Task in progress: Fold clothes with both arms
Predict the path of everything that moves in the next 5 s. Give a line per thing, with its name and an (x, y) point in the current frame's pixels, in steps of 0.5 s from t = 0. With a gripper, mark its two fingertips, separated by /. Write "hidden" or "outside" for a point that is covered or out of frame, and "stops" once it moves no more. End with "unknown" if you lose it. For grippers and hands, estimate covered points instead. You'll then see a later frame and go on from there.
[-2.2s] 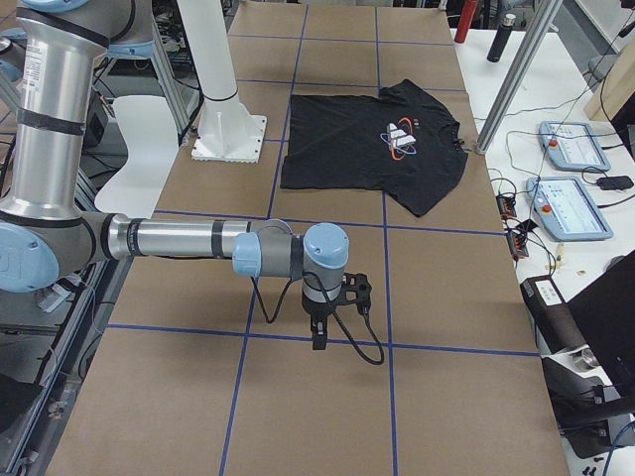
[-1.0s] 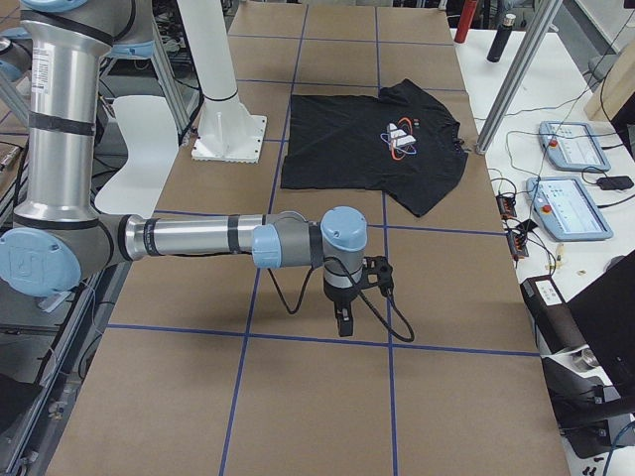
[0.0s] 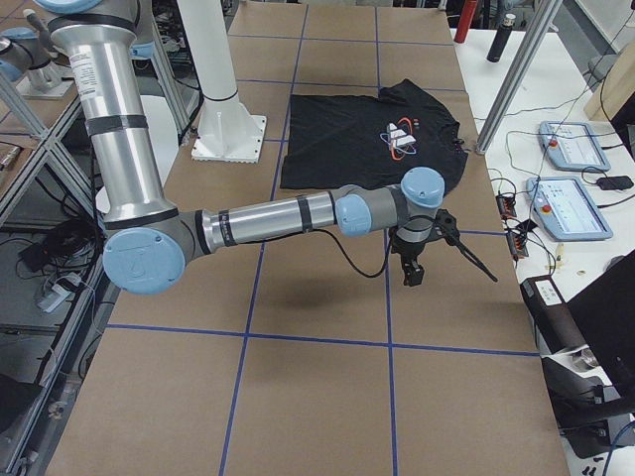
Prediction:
robot's left gripper: outside (404, 2)/(394, 9) (408, 15)/(399, 22) stops
robot's right gripper: (393, 255)/(405, 284) (414, 226)/(424, 252) (426, 208)/(431, 232) (426, 197)/(429, 220) (420, 202)/(422, 221) (418, 206)/(420, 221) (419, 211)/(419, 217) (421, 211)/(421, 211) (430, 190)/(430, 190) (432, 163)/(432, 163) (426, 149)/(426, 149)

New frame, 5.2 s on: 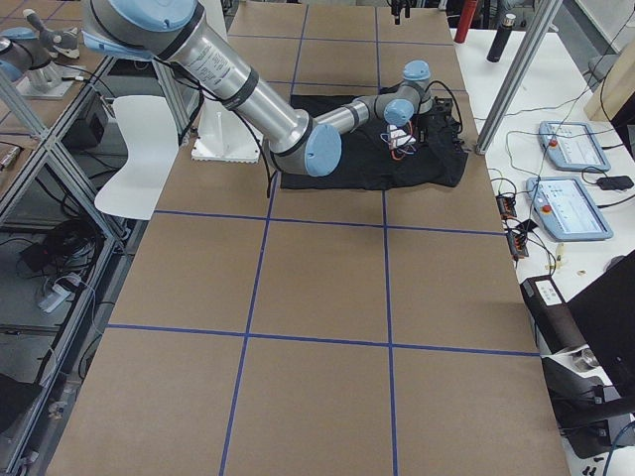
robot's left gripper: (407, 19)/(398, 25) (407, 19)/(398, 25) (407, 19)/(398, 25) (408, 24)/(398, 30) (412, 44)/(407, 51) (418, 60)/(414, 69) (414, 71)/(410, 80) (412, 76)/(409, 83) (410, 78)/(408, 84) stops
robot's right gripper: (425, 145)/(425, 145) (422, 143)/(422, 143) (420, 139)/(419, 145) (422, 127)/(422, 143) (418, 136)/(420, 153) (411, 169)/(417, 188) (409, 183)/(417, 203) stops

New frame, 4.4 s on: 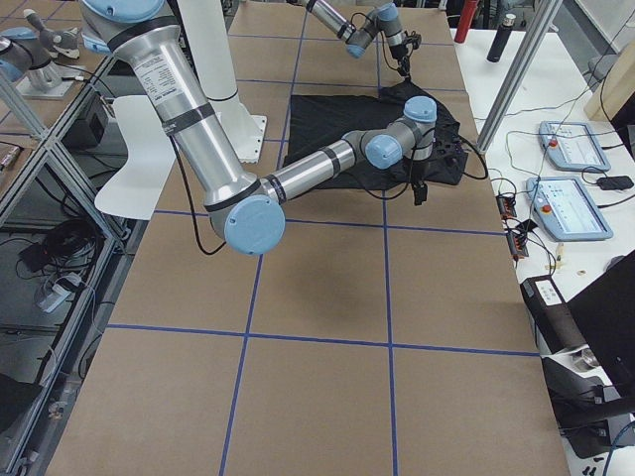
robot's left gripper: (409, 81)/(408, 82) (409, 81)/(409, 81) (415, 86)/(415, 86) (415, 107)/(415, 107) (415, 118)/(416, 118) (416, 115)/(418, 118) (397, 104)/(398, 109) (367, 89)/(365, 92) (326, 83)/(324, 87) (300, 87)/(299, 93) (296, 91)/(296, 98)
robot's right gripper: (410, 184)/(417, 204) (410, 183)/(417, 204) (410, 183)/(417, 204) (410, 183)/(417, 204) (410, 183)/(417, 204) (409, 184)/(416, 204) (398, 180)/(402, 201) (355, 175)/(355, 196) (317, 170)/(314, 192) (298, 174)/(294, 195) (297, 175)/(293, 195)

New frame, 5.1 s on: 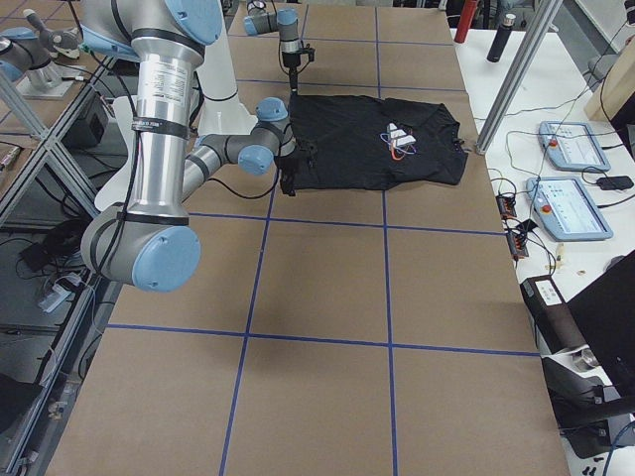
robot's right gripper: (297, 175)/(293, 196) (297, 175)/(293, 196) (297, 175)/(293, 196) (297, 175)/(292, 196) (295, 175)/(290, 196) (292, 178)/(287, 199) (289, 180)/(284, 199) (286, 179)/(282, 195) (284, 182)/(282, 193) (283, 185)/(282, 189) (283, 186)/(282, 188)

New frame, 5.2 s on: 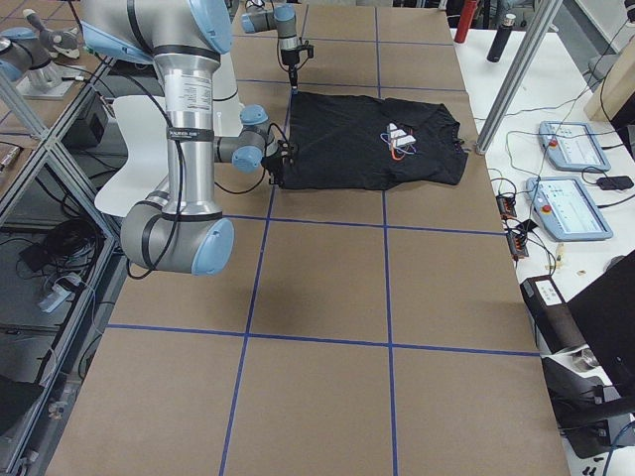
black printed T-shirt: (373, 143) (356, 140) (338, 136) (321, 133) (325, 132) (332, 133) (341, 136) (350, 138) (358, 139) stops
robot's left gripper: (296, 95)/(296, 95) (293, 89)/(293, 89) (272, 75)/(272, 75) (255, 60)/(255, 60) (264, 51)/(264, 51) (279, 49)/(279, 49) (305, 52)/(305, 52) (337, 53)/(337, 53) (356, 55)/(356, 55) (368, 65)/(368, 65) (382, 77)/(382, 77)
robot's right gripper: (283, 186)/(282, 186) (278, 175)/(278, 175) (249, 159)/(249, 159) (233, 146)/(233, 147) (246, 141)/(246, 141) (262, 146)/(262, 146) (288, 147)/(288, 148) (310, 145)/(310, 145) (340, 146)/(340, 146) (367, 154)/(367, 154) (385, 159)/(385, 160)

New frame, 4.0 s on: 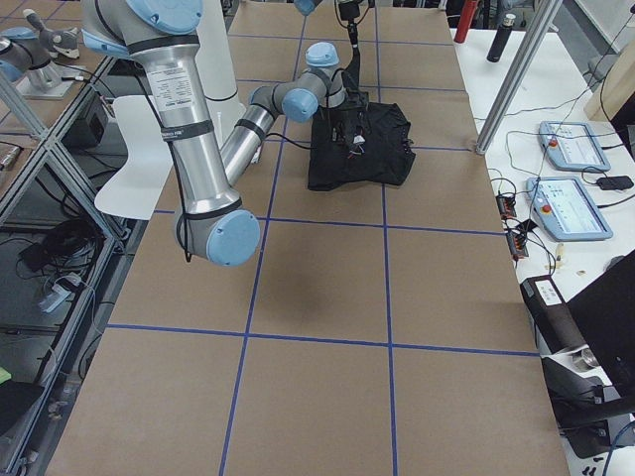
robot's left gripper: (356, 55)/(356, 55) (368, 66)/(368, 66) (382, 77)/(382, 77) (390, 86)/(390, 86) (391, 91)/(391, 92) (394, 94)/(394, 94) (399, 86)/(398, 92) (389, 77)/(386, 86) (360, 72)/(356, 78) (334, 86)/(331, 90) (331, 92)/(329, 95)
robot's right gripper: (341, 146)/(341, 146) (367, 154)/(367, 154) (385, 160)/(385, 160) (397, 174)/(397, 174) (403, 184)/(403, 184) (404, 188)/(404, 188) (408, 181)/(408, 190) (405, 167)/(406, 185) (393, 171)/(396, 190) stops

